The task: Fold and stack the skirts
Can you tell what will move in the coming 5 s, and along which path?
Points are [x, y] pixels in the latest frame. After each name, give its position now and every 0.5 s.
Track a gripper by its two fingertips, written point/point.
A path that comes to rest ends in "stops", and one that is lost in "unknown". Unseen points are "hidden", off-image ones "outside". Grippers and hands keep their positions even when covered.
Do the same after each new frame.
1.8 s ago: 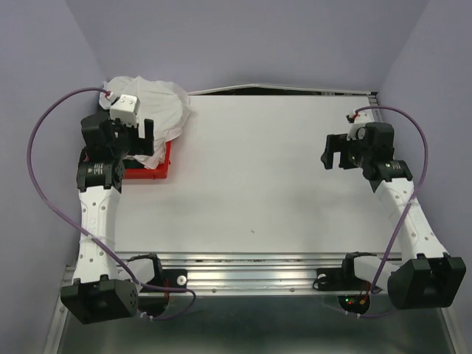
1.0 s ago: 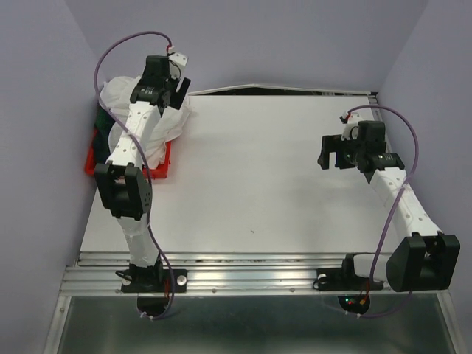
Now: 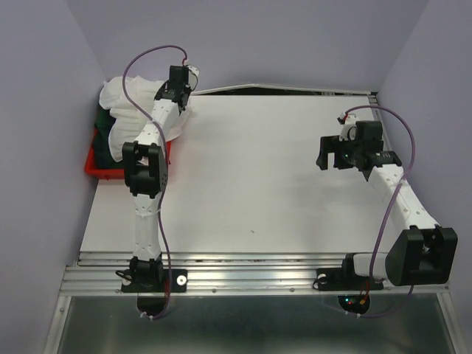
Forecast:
white skirt: [146, 117] [159, 111] [265, 152] [272, 200] [268, 210] stops
robot's left gripper: [172, 103]/[173, 103] [199, 81]/[199, 81] [241, 77]/[241, 77] [220, 173]/[220, 173] [212, 141]/[216, 144] [219, 159]/[222, 162] [221, 166]/[225, 168] [223, 167]/[227, 170] [222, 161]/[227, 164] [222, 166]/[227, 169] [228, 167]/[232, 170]
robot's right gripper: [317, 161]/[340, 158] [317, 159]/[341, 156] [320, 150]/[344, 148] [319, 155]/[343, 149] [309, 162]/[320, 159] [277, 165]/[284, 163] [275, 172]/[283, 169] [278, 173]/[280, 172] stops

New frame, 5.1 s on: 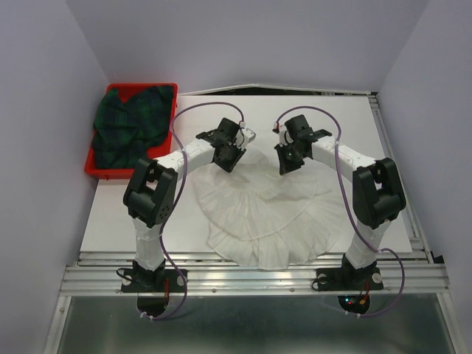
robot's left gripper: [227, 166]/[232, 169] [228, 158]/[232, 162] [237, 159]/[241, 163] [235, 161]/[239, 165] [228, 166]/[231, 169] [225, 169]/[225, 169] [222, 170]/[225, 172] [224, 168]/[228, 170] [223, 169]/[228, 172] stops

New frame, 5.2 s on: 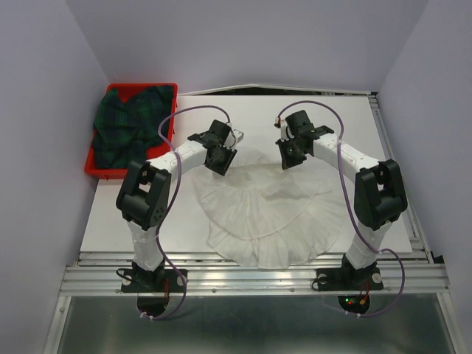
white skirt: [268, 210] [268, 210] [263, 146] [257, 98] [258, 155] [264, 170] [272, 187] [271, 185] [270, 178] [268, 161] [270, 159]
robot's left gripper: [219, 170]/[225, 174] [222, 174]/[222, 174] [221, 95]/[221, 95] [218, 115]/[218, 115] [220, 177]/[220, 177] [224, 189]/[228, 197] [218, 172]/[229, 191] [206, 168]/[220, 177] [204, 177]/[215, 179] [200, 159]/[211, 171] [204, 167]/[205, 182]
robot's right gripper: [283, 168]/[283, 168] [284, 168]/[284, 168] [306, 91]/[306, 91] [300, 103]/[300, 103] [299, 177]/[299, 177] [303, 192]/[311, 179] [307, 186]/[318, 164] [301, 181]/[311, 170] [297, 164]/[305, 156] [286, 142]/[294, 129] [281, 211]/[281, 194]

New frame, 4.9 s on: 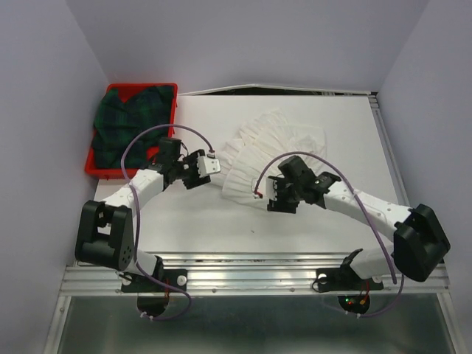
white skirt: [270, 159] [270, 159] [270, 159] [268, 167] [254, 176] [265, 166] [270, 164] [271, 164] [272, 164] [273, 165] [271, 172]
robot's left gripper: [203, 165]/[206, 180] [209, 174]/[206, 188] [210, 177]/[210, 177] [201, 175]/[201, 175] [208, 148]/[208, 148] [241, 114]/[241, 114] [250, 121]/[250, 121] [234, 110]/[246, 125] [222, 115]/[237, 129] [250, 165]/[260, 170] [227, 138]/[241, 149]
robot's right gripper: [279, 206]/[279, 190] [277, 209]/[276, 194] [276, 200]/[276, 200] [277, 201]/[277, 201] [280, 201]/[280, 201] [303, 180]/[303, 180] [307, 170]/[307, 170] [305, 168]/[308, 170] [312, 136]/[325, 137] [300, 166]/[304, 167] [288, 190]/[294, 195]

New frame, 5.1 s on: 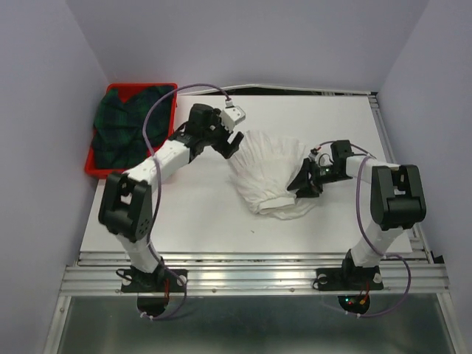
white skirt: [271, 174] [272, 175] [273, 176] [273, 176] [270, 183] [269, 191] [270, 197] [268, 197] [267, 197] [269, 205] [274, 219]
robot's left gripper: [225, 133]/[239, 149] [256, 194]/[258, 218] [266, 199]/[267, 215] [265, 203]/[266, 208] [270, 203]/[270, 203] [268, 217]/[268, 221] [266, 222]/[267, 228] [266, 225]/[267, 236] [266, 224]/[266, 224] [269, 212]/[269, 212] [263, 228]/[263, 228]
robot's right gripper: [287, 188]/[293, 196] [293, 154]/[300, 157] [271, 167]/[276, 168] [272, 172]/[276, 172] [272, 179]/[274, 178] [268, 196]/[270, 196] [269, 197]/[271, 196] [269, 197]/[271, 197] [270, 198]/[271, 197] [272, 211]/[273, 210] [259, 159]/[263, 155]

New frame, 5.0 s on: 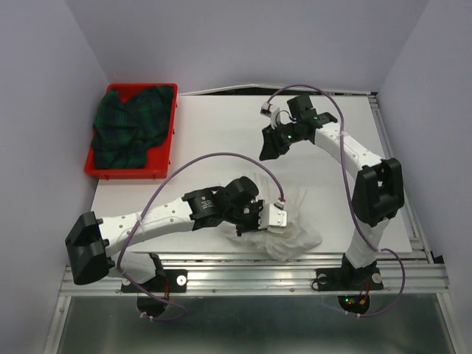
white skirt: [274, 219] [270, 216] [267, 213] [264, 210] [260, 207] [258, 207] [254, 207] [254, 207] [261, 193] [277, 168] [277, 168]
robot's left gripper: [263, 228]/[263, 228] [259, 217]/[259, 217] [255, 185]/[255, 185] [256, 175]/[256, 175] [259, 179]/[259, 179] [257, 163]/[264, 184] [235, 138]/[249, 151] [234, 161]/[245, 168] [226, 159]/[239, 167] [207, 146]/[226, 156] [187, 138]/[211, 139]
robot's right gripper: [259, 159]/[263, 155] [262, 189]/[264, 188] [263, 195]/[264, 195] [261, 192]/[262, 191] [263, 176]/[270, 172] [284, 154]/[295, 151] [262, 168]/[266, 167] [246, 189]/[249, 191] [258, 181]/[260, 182] [267, 149]/[276, 134] [259, 151]/[281, 151]

